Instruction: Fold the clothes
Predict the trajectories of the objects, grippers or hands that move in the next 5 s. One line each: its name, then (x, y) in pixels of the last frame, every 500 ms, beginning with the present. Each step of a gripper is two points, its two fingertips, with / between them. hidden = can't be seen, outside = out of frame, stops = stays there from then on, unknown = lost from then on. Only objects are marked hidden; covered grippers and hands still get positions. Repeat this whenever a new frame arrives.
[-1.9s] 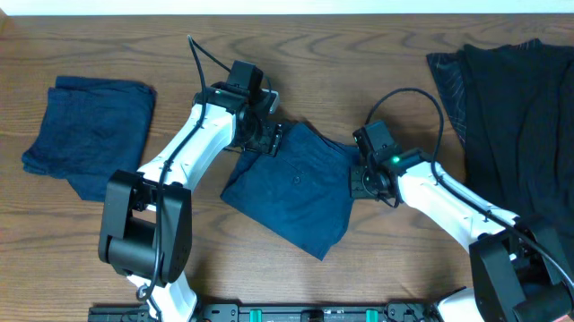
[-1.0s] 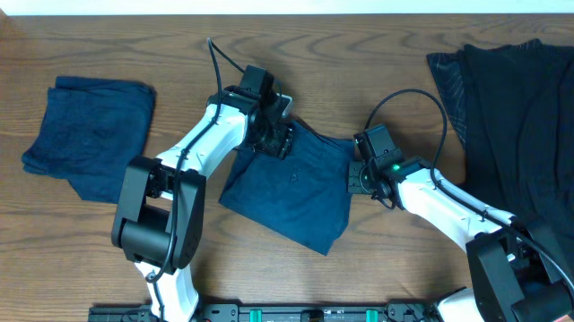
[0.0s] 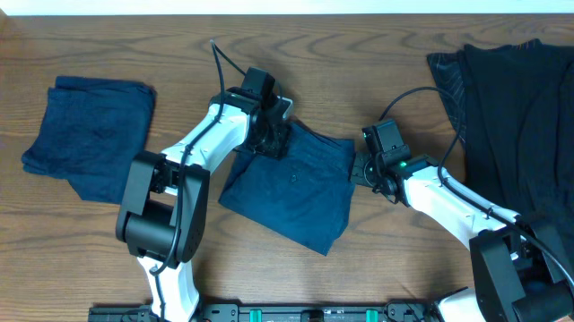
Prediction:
folded navy shorts: (292, 185) (292, 190) (289, 189) (288, 188) (288, 188) (288, 188) (287, 187) (280, 186) (275, 174) (275, 169) (273, 165)
robot's left gripper: (268, 144)/(285, 151) (275, 155)/(275, 156) (273, 146)/(274, 146) (272, 148)/(273, 148) (272, 148)/(273, 148) (272, 148)/(273, 148) (271, 150)/(272, 150) (258, 146)/(259, 146) (256, 132)/(257, 132) (260, 133)/(262, 133) (247, 124)/(261, 123)
robot's right gripper: (352, 168)/(367, 172) (348, 163)/(363, 167) (346, 158)/(358, 161) (358, 139)/(358, 139) (350, 139)/(350, 139) (339, 143)/(339, 143) (338, 147)/(338, 147) stops

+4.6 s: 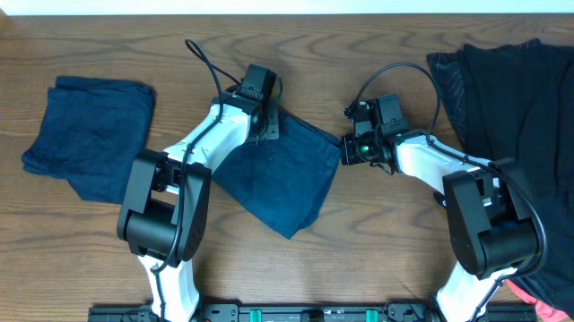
folded navy shorts: (275, 168) (273, 165) (270, 161) (262, 158) (246, 153) (229, 149) (204, 142) (164, 129) (125, 116) (101, 112) (99, 122)
robot's left gripper: (260, 130)/(263, 130) (244, 122)/(258, 121) (220, 115)/(252, 111) (221, 115)/(259, 114) (243, 122)/(256, 123) (238, 130)/(239, 130) (158, 93)/(159, 93) (121, 39)/(122, 39) (49, 89)/(49, 88) (20, 85)/(20, 83) (34, 124)/(34, 123)
robot's right gripper: (341, 149)/(341, 149) (342, 149)/(342, 149) (342, 150)/(342, 150) (343, 151)/(343, 151) (343, 153)/(343, 153) (368, 153)/(376, 153) (394, 147)/(402, 147) (396, 150)/(403, 150) (398, 154)/(405, 155) (398, 158)/(406, 159) (398, 159)/(406, 159)

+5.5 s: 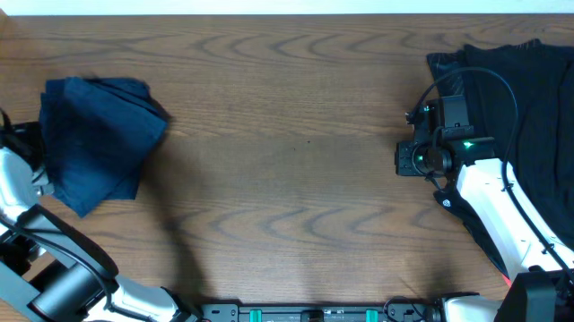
robot's left gripper: (38, 183)/(30, 140) (24, 122)/(36, 76) (194, 120)/(237, 110) (182, 152)/(232, 154) (151, 178)/(204, 175) (154, 202)/(205, 198) stops
robot's right gripper: (398, 159)/(406, 159) (386, 158)/(416, 159) (386, 144)/(427, 146) (412, 146)/(455, 153) (428, 163)/(477, 170) (429, 179)/(478, 188) (427, 208)/(476, 217) (428, 182)/(480, 183) (413, 178)/(464, 172) (409, 182)/(459, 176) (409, 182)/(459, 176)

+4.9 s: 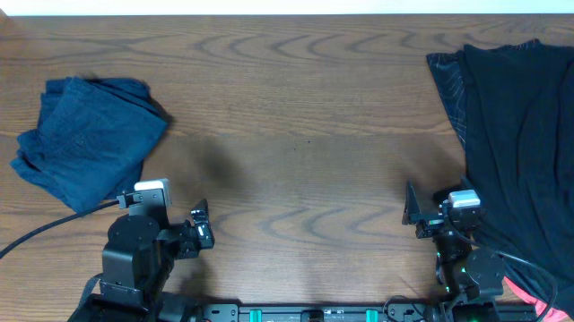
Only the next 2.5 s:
robot's left gripper: (154, 205)/(205, 201) (143, 210)/(194, 200) (149, 199)/(192, 187) (152, 181)/(201, 181) stops

